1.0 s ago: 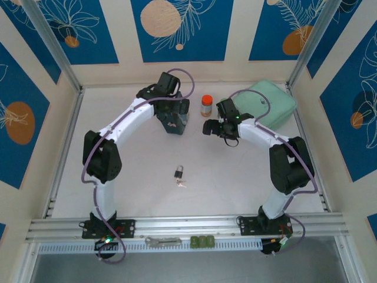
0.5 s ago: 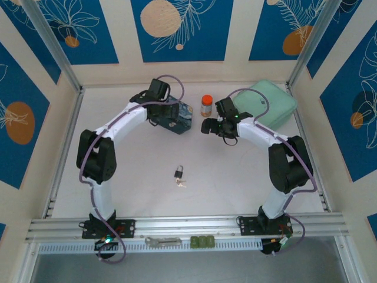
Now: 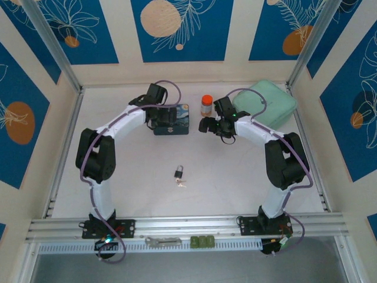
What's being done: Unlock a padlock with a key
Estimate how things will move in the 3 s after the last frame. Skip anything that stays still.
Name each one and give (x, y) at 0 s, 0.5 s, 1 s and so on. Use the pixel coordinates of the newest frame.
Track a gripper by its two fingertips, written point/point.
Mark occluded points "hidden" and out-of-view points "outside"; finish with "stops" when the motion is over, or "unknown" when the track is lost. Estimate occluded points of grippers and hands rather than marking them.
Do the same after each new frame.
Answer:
left gripper: (160, 117)/(167, 117) (141, 116)/(154, 118) (113, 133)/(137, 134) (109, 134)/(138, 136) (105, 134)/(134, 135) stops
right gripper: (205, 125)/(227, 130) (211, 123)/(233, 128) (229, 122)/(253, 127) (238, 129)/(263, 134) (238, 130)/(265, 135) stops

